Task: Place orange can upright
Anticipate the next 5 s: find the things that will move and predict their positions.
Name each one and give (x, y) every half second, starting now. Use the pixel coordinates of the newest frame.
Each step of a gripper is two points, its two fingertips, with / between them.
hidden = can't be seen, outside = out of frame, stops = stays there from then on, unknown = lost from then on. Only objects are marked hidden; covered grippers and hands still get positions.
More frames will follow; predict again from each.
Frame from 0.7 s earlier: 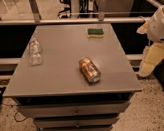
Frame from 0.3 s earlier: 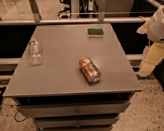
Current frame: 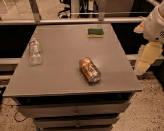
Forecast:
orange can: (90, 70) (90, 70) (90, 70) (90, 70) (90, 70) (90, 70) (90, 70) (91, 69) (91, 61) (90, 50) (86, 42)
robot gripper: (138, 74)/(136, 67) (111, 71)/(112, 62) (94, 68)/(98, 59) (81, 66)/(90, 57) (68, 64)/(81, 54) (70, 67)/(86, 57) (75, 68)/(90, 59) (79, 68)/(93, 60) (80, 59)/(92, 51) (79, 47)/(89, 40) (76, 37)/(83, 31)

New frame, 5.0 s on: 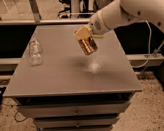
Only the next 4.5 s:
orange can: (86, 42) (84, 42) (82, 42) (80, 42) (78, 41) (77, 41) (79, 42) (81, 43) (83, 44) (85, 47)
robot gripper: (76, 37)/(83, 31) (74, 37)/(82, 30) (73, 38)/(80, 29) (71, 39)/(77, 28) (69, 40)/(75, 26) (68, 42)/(73, 26) (71, 43)/(75, 29) (74, 43)/(78, 29) (76, 44)/(80, 31) (79, 47)/(82, 33)

